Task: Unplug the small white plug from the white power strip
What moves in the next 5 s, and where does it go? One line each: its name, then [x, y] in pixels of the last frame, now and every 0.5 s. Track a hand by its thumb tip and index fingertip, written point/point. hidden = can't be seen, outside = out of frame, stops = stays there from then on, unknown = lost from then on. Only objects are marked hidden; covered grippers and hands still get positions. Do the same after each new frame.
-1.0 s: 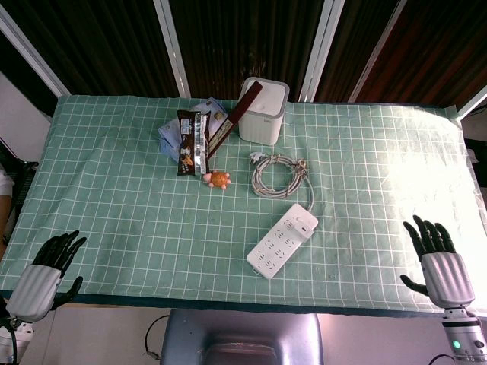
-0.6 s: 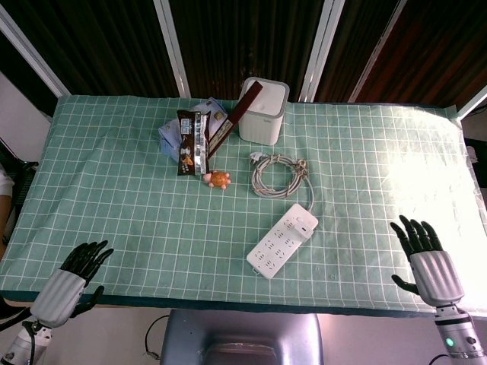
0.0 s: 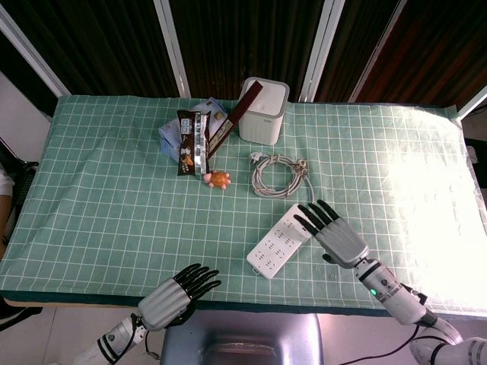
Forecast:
left hand: [190, 308]/[221, 282] [228, 289]/[255, 268] [248, 286]/[274, 268] [256, 286]/[279, 267] [256, 288]/[279, 269] stops
right hand: [323, 256]/[294, 216] [309, 248]/[276, 218] [309, 243]/[280, 217] [310, 242]/[281, 216] [308, 241]/[279, 215] [305, 239]/[277, 216] [304, 238]/[280, 221] [304, 237]/[283, 222] [304, 237]/[285, 225] [304, 237]/[285, 226] [306, 238]/[288, 228]

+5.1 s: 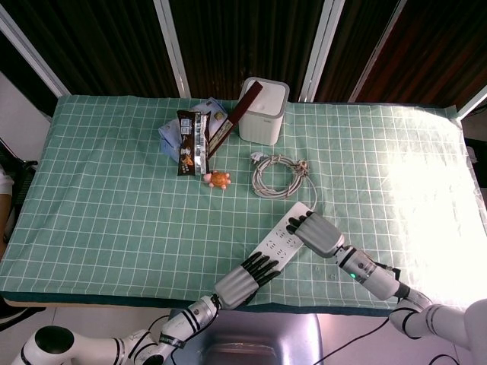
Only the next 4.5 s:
left hand: [256, 290]/[280, 272] [256, 290]/[279, 272] [256, 290]/[279, 272] [256, 291]/[280, 273] [257, 291]/[281, 274] [259, 292]/[283, 274] [259, 294]/[284, 276] [261, 292]/[286, 274] [253, 283]/[276, 262] [221, 276]/[241, 250]
right hand: [306, 238]/[288, 229] [304, 237]/[288, 227] [301, 237]/[289, 227] [303, 240]/[293, 228] [303, 240]/[294, 229] [302, 239]/[292, 228] [303, 245]/[288, 234] [324, 250]/[311, 240] [340, 254]/[323, 237] [361, 263]/[344, 224]

